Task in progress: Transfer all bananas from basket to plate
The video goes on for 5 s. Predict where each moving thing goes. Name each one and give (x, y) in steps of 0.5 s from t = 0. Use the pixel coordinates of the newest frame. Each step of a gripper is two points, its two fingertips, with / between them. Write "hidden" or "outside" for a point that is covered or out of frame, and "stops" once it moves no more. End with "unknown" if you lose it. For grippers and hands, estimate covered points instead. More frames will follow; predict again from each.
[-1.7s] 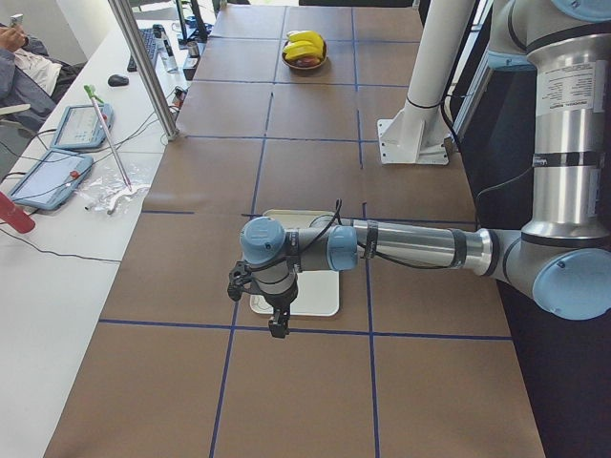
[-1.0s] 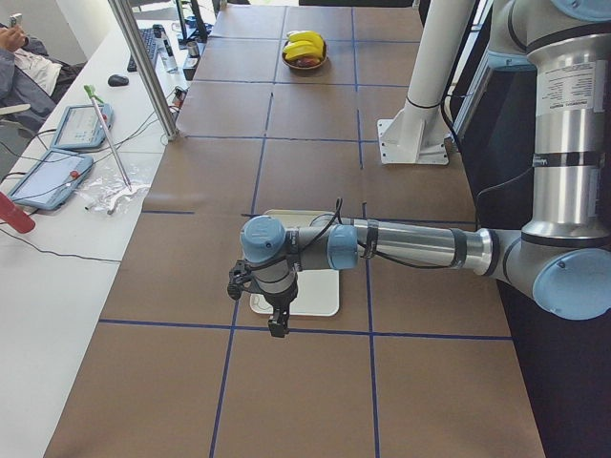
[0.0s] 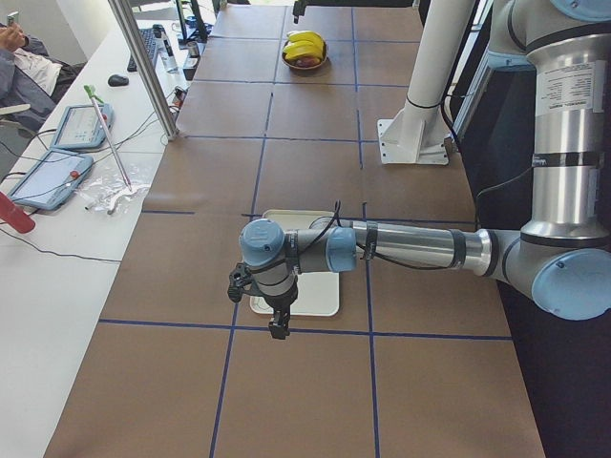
yellow banana: (305, 37) (305, 38) (305, 38) (303, 36) (298, 31) (292, 27) (286, 46) (280, 65) (281, 84) (284, 101) (285, 106)
robot's left gripper: (287, 333)/(294, 300) (286, 332)/(294, 299) (286, 332)/(294, 299) (286, 333)/(294, 299) (286, 332)/(294, 299) (276, 319)/(285, 287) (238, 278)/(253, 249) (238, 224)/(249, 197) (255, 174)/(262, 150) (264, 141)/(265, 116) (273, 122)/(271, 98)
robot's right gripper: (297, 25)/(302, 18) (305, 34)/(310, 26) (311, 41)/(315, 32) (313, 42)/(315, 37) (311, 38)/(313, 34) (299, 30)/(301, 26) (286, 46)/(286, 43) (286, 74)/(286, 71) (291, 95)/(291, 92) (292, 107)/(292, 105) (291, 111)/(292, 109)

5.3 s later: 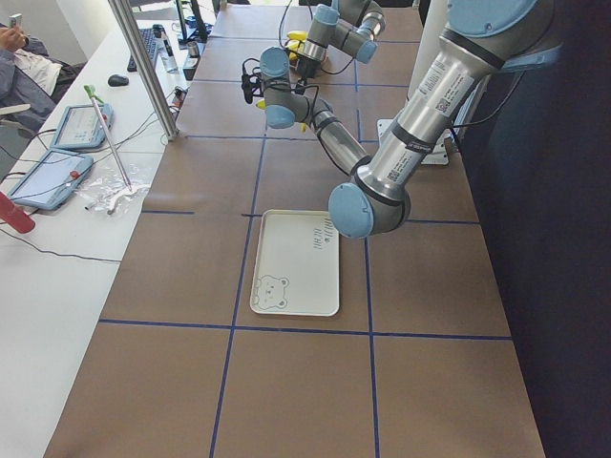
yellow banana: (285, 109) (285, 110) (285, 111) (283, 118) (277, 131) (278, 184) (285, 240) (296, 275) (298, 283) stops
robot's left gripper: (277, 115)/(274, 91) (277, 118)/(273, 95) (276, 116)/(274, 103) (276, 115)/(274, 105) (268, 128)/(265, 118) (257, 182)/(253, 173) (272, 249)/(269, 239) (286, 282)/(283, 271) (285, 289)/(281, 269) (270, 270)/(267, 243) (260, 248)/(259, 220)
robot's right gripper: (292, 113)/(293, 111) (293, 114)/(294, 112) (293, 114)/(294, 112) (294, 112)/(295, 108) (289, 105)/(292, 100) (280, 93)/(283, 83) (271, 68)/(273, 58) (269, 53)/(270, 44) (269, 51)/(270, 41) (274, 44)/(274, 34) (294, 35)/(292, 24)

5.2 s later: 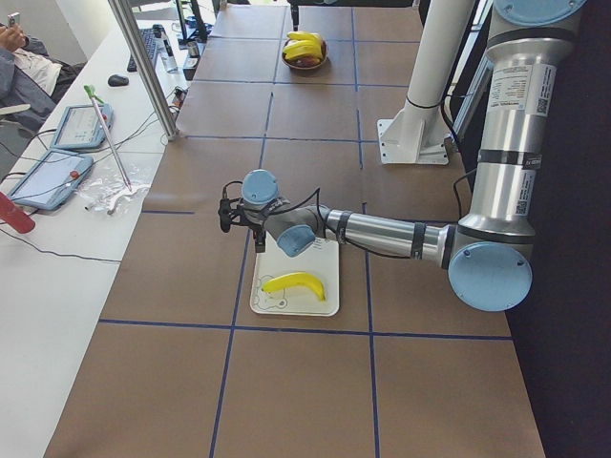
yellow banana: (305, 37) (305, 37) (305, 37) (305, 37) (305, 37) (305, 34) (305, 29) (305, 24) (294, 15) (279, 32) (278, 50)
robot's left gripper: (260, 246)/(259, 219) (259, 243)/(258, 216) (259, 241)/(258, 214) (259, 241)/(259, 213) (259, 240)/(259, 213) (259, 241)/(259, 214) (259, 240)/(259, 213) (259, 240)/(259, 213) (256, 233)/(256, 206) (252, 194)/(250, 168) (262, 147)/(256, 123)
robot's right gripper: (300, 31)/(299, 20) (307, 27)/(309, 16) (306, 32)/(310, 22) (308, 38)/(312, 27) (310, 41)/(313, 30) (311, 42)/(313, 35) (310, 39)/(311, 34) (309, 23)/(310, 17) (297, 17)/(297, 12) (283, 32)/(283, 29) (283, 55)/(283, 53)

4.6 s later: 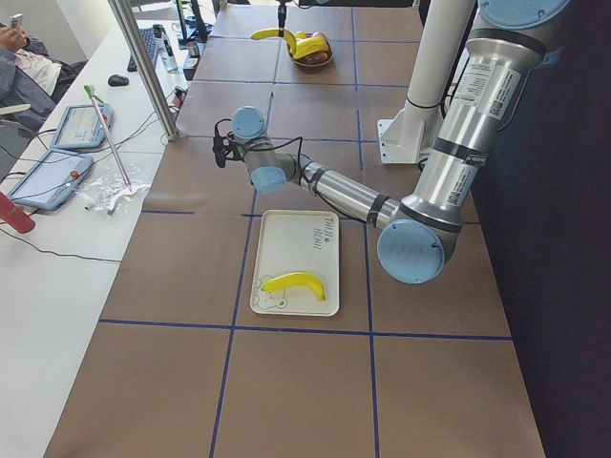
yellow banana: (276, 36) (279, 55) (281, 73) (284, 91) (287, 95) (288, 98) (288, 99) (285, 109) (274, 145) (263, 181) (270, 214)
robot's left gripper: (255, 181)/(251, 156) (264, 138)/(257, 114) (273, 111)/(263, 89) (280, 106)/(270, 84) (283, 105)/(274, 84) (284, 105)/(276, 87) (282, 101)/(279, 91) (278, 103)/(275, 95) (263, 132)/(259, 124) (250, 191)/(245, 183) (270, 247)/(266, 240)
robot's right gripper: (281, 38)/(282, 35) (284, 61)/(284, 60) (289, 89)/(289, 88) (294, 97)/(294, 96) (297, 99)/(297, 98) (297, 99)/(297, 98) (297, 99)/(297, 98) (295, 92)/(295, 92) (282, 83)/(285, 81) (275, 75)/(278, 66) (273, 59)/(274, 49)

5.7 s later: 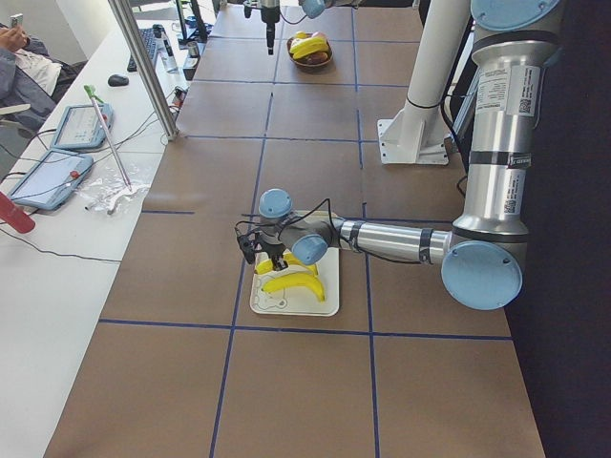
robot's left gripper: (277, 270)/(273, 262) (280, 276)/(271, 255) (277, 254)/(269, 230) (275, 225)/(270, 200) (273, 218)/(269, 193) stops
robot's right gripper: (272, 56)/(273, 46) (272, 56)/(273, 46) (272, 53)/(272, 43) (280, 42)/(278, 32) (302, 34)/(298, 22) (308, 36)/(303, 24) (311, 41)/(306, 30) (313, 45)/(308, 34) stops

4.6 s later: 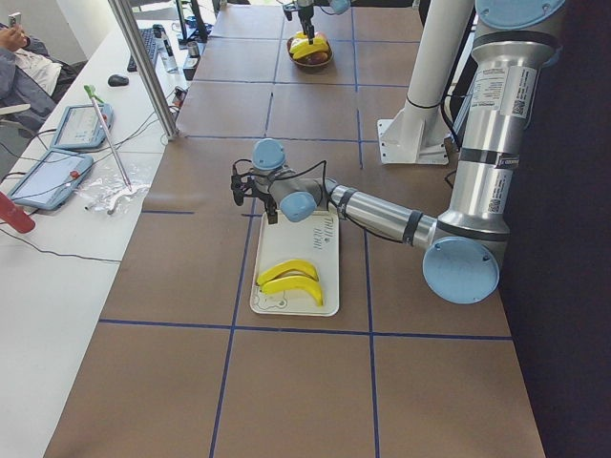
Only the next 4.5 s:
yellow banana: (306, 43) (306, 43) (306, 43) (306, 43) (306, 43) (306, 43) (306, 42) (306, 42) (305, 36) (301, 24)
robot's right gripper: (312, 46)/(307, 37) (315, 44)/(309, 36) (316, 43)/(310, 35) (315, 43)/(309, 35) (315, 45)/(309, 37) (316, 46)/(310, 39) (316, 47)/(312, 40) (316, 47)/(313, 43) (313, 38)/(311, 34) (309, 25)/(306, 20)

